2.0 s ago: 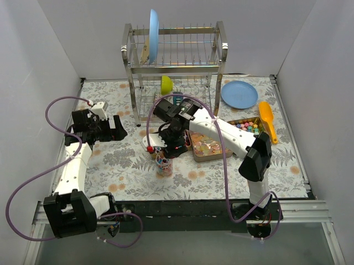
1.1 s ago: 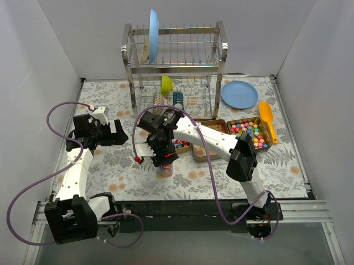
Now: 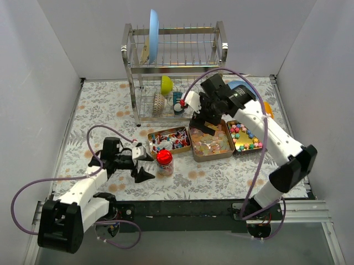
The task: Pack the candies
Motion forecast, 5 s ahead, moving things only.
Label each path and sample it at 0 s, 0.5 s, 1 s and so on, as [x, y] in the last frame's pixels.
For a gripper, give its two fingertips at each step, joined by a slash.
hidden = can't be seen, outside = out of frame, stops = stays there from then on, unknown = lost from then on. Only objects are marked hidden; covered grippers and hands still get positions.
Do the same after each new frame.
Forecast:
clear candy jar: [164, 165] [170, 166] [183, 166] [184, 166] stops
red jar lid: [164, 157] [170, 158] [184, 158] [184, 159] [184, 160] stops
robot's left gripper: [154, 160]/[155, 176] [164, 157]/[166, 173] [179, 158]/[181, 174] [181, 159]/[185, 176] [182, 162]/[186, 177] stops
robot's right gripper: [204, 131]/[209, 113] [195, 125]/[204, 107] [200, 125]/[210, 107] [204, 157]/[203, 138] [192, 167]/[185, 150] [190, 170]/[182, 153] [202, 174]/[194, 157] [190, 165]/[183, 149] [192, 171]/[183, 157] [208, 178]/[200, 162] [189, 165]/[182, 150]

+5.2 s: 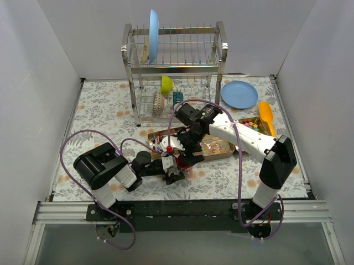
robot's right gripper: [190, 166]/[181, 151] [194, 169]/[185, 155] [204, 172]/[197, 157] [186, 160]/[178, 147] [190, 168]/[182, 156] [206, 175]/[198, 161] [189, 161]/[183, 147] [186, 163]/[178, 151] [192, 167]/[185, 153] [200, 170]/[194, 156] [186, 160]/[179, 148]

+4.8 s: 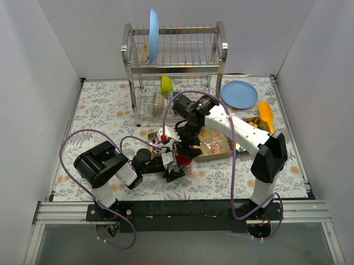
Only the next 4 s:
robot's left gripper: [181, 159]/[185, 173] [181, 159]/[185, 173] [182, 159]/[185, 173] [184, 161]/[186, 175] [183, 161]/[186, 175] [183, 162]/[186, 175] [183, 162]/[186, 176] [176, 158]/[180, 178] [145, 139]/[160, 152]
robot's right gripper: [189, 160]/[182, 147] [186, 161]/[179, 149] [190, 165]/[184, 152] [196, 167]/[191, 154] [195, 168]/[188, 154] [191, 166]/[185, 154] [189, 167]/[187, 154] [188, 164]/[189, 145] [218, 130]/[234, 118]

